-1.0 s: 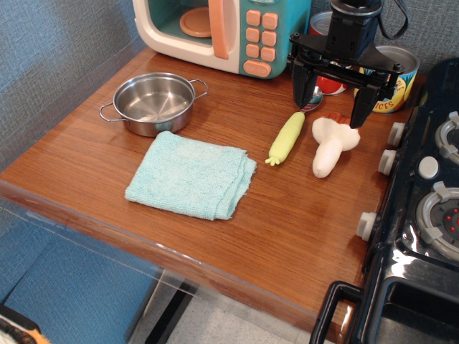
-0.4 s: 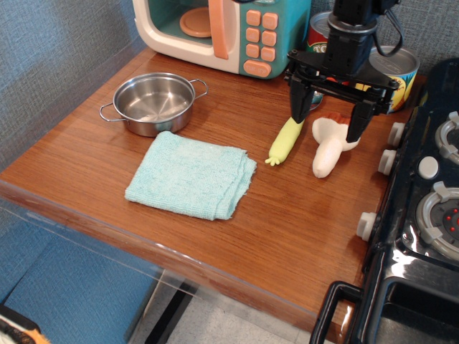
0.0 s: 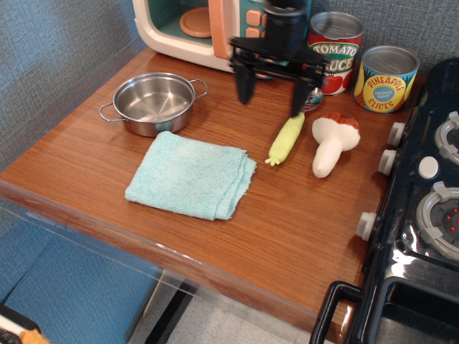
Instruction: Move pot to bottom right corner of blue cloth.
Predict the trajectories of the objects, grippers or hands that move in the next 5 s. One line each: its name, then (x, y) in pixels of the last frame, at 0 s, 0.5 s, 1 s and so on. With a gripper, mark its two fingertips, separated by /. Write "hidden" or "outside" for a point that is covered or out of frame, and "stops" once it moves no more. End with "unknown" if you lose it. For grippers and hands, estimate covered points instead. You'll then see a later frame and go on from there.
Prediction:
silver metal pot: (154, 104) (154, 104) (155, 104) (154, 104) (148, 100) (211, 112) (237, 195) (248, 216) (254, 231) stops
black robot gripper: (244, 105)/(294, 118) (195, 94)/(239, 106) (177, 112)/(212, 121) (177, 119)/(197, 127) (180, 110)/(192, 115) (246, 131)/(260, 139) (270, 224)/(284, 235) (277, 245)/(294, 258) (276, 254)/(301, 273) (269, 234)/(321, 269) (263, 221)/(323, 257)

